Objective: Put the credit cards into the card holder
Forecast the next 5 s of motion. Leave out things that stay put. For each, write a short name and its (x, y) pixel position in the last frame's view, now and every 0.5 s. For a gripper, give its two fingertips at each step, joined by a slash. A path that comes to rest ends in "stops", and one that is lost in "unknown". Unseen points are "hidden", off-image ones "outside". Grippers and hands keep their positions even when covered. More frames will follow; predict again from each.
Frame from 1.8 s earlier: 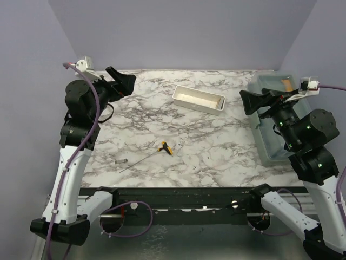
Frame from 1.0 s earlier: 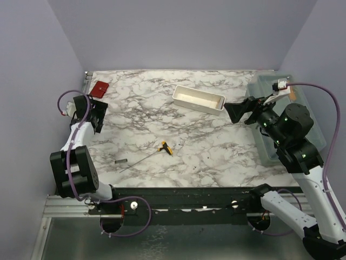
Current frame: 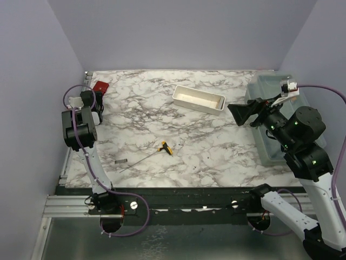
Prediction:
red card holder: (99, 89) (99, 87) (123, 98) (157, 116) (168, 125) (179, 135) (182, 137) stops
robot's left gripper: (98, 101)/(98, 92) (98, 96)/(98, 96) (110, 102)/(110, 102) (153, 116)/(153, 116) (178, 136)/(181, 132) (170, 136)/(180, 125) (169, 129)/(179, 123) (174, 137)/(181, 134) (178, 134)/(180, 134) stops
robot's right gripper: (230, 104)/(247, 100) (226, 103)/(243, 100) (216, 105)/(233, 103) (201, 122)/(216, 123) (194, 132)/(208, 136) (194, 134)/(205, 137) (189, 137)/(192, 138) (189, 135)/(189, 135) (193, 133)/(200, 135) (185, 131)/(194, 132) (186, 134)/(191, 135)

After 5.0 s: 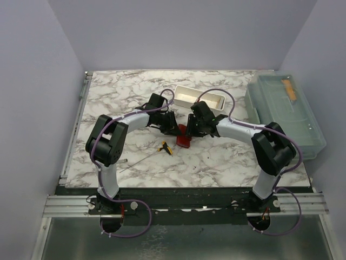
red card holder: (184, 136) (182, 134) (182, 134) (181, 135) (178, 135) stops
robot's left gripper: (180, 135)/(181, 134) (177, 133)/(179, 132) (177, 133)/(179, 132) (174, 134)/(179, 132) (166, 127)/(179, 125) (168, 129)/(180, 128) (169, 133)/(180, 132) (172, 133)/(178, 132) (165, 131)/(174, 131) (165, 126)/(178, 125) (178, 132)/(186, 131)
robot's right gripper: (186, 134)/(191, 135) (201, 138)/(202, 138) (186, 132)/(197, 133) (192, 133)/(192, 133) (186, 128)/(186, 128) (184, 127)/(184, 127) (184, 127)/(184, 127) (189, 128)/(189, 128) (195, 129)/(195, 129) (192, 127)/(192, 127) (192, 127)/(192, 127)

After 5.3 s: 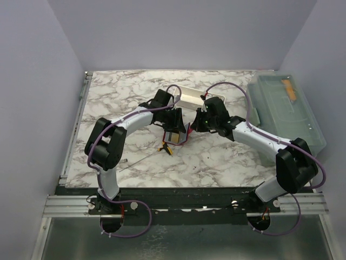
red card holder: (177, 134) (177, 134) (176, 133) (176, 132) (179, 133) (182, 134) (185, 135) stops
robot's left gripper: (179, 132)/(185, 131) (179, 134)/(186, 133) (178, 135)/(188, 134) (172, 131)/(181, 131) (156, 124)/(166, 123) (181, 136)/(189, 135) (178, 134)/(185, 132) (185, 129)/(189, 127) (186, 132)/(189, 131) stops
robot's right gripper: (192, 127)/(192, 127) (191, 127)/(191, 127) (191, 127)/(191, 127) (191, 127)/(191, 127) (191, 126)/(191, 126) (204, 129)/(204, 129) (204, 127)/(213, 126) (196, 128)/(200, 129) (196, 131)/(200, 133) (194, 132)/(198, 134) (192, 131)/(197, 134)

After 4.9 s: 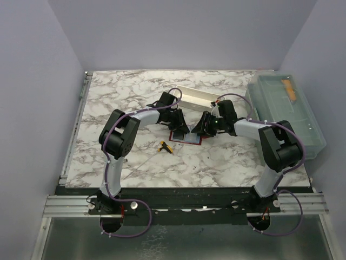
robot's left gripper: (187, 132)/(189, 131) (187, 132)/(189, 131) (186, 131)/(189, 129) (166, 106)/(171, 104) (181, 128)/(186, 125) (179, 131)/(183, 129) (176, 131)/(180, 129) (181, 129)/(184, 128) (182, 130)/(185, 128) (182, 131)/(185, 129) (176, 116)/(185, 113)
robot's right gripper: (192, 131)/(197, 134) (193, 132)/(199, 135) (191, 131)/(195, 134) (172, 125)/(176, 127) (193, 127)/(199, 129) (195, 130)/(200, 131) (195, 132)/(197, 133) (195, 130)/(199, 131) (192, 130)/(195, 131) (193, 130)/(196, 131) (203, 104)/(217, 105)

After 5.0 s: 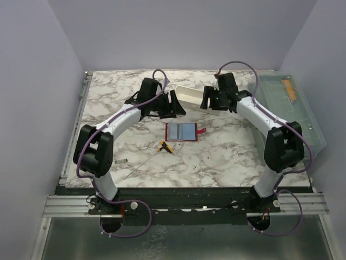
robot's right gripper: (202, 107)/(214, 108) (211, 92)/(227, 94) (218, 102)/(229, 103) (221, 103)/(229, 103) (223, 102)/(229, 102) (225, 101)/(227, 101) (224, 101)/(229, 101) (216, 99)/(231, 99) (216, 101)/(228, 102) (216, 102)/(227, 103) (218, 105)/(229, 105)

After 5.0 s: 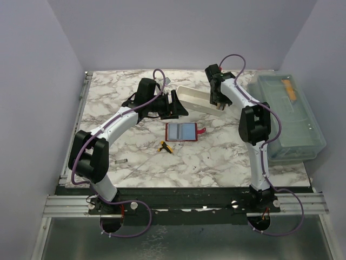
white rectangular tray: (200, 101) (200, 101) (200, 101) (201, 101) (202, 101) (202, 101) (202, 101) (203, 102) (205, 102) (208, 103) (210, 103)
gold credit card with black stripe: (221, 104) (221, 104) (222, 104) (222, 105) (223, 105) (223, 105) (223, 105) (225, 105) (226, 106) (229, 106) (231, 106)
robot's right gripper: (218, 105)/(229, 105) (222, 105)/(230, 105) (224, 104)/(228, 104) (224, 103)/(228, 103) (223, 104)/(231, 104) (224, 104)/(231, 104) (221, 106)/(233, 106) (225, 105)/(233, 104) (228, 105)/(231, 104) (229, 104)/(229, 104) (230, 98)/(230, 98)

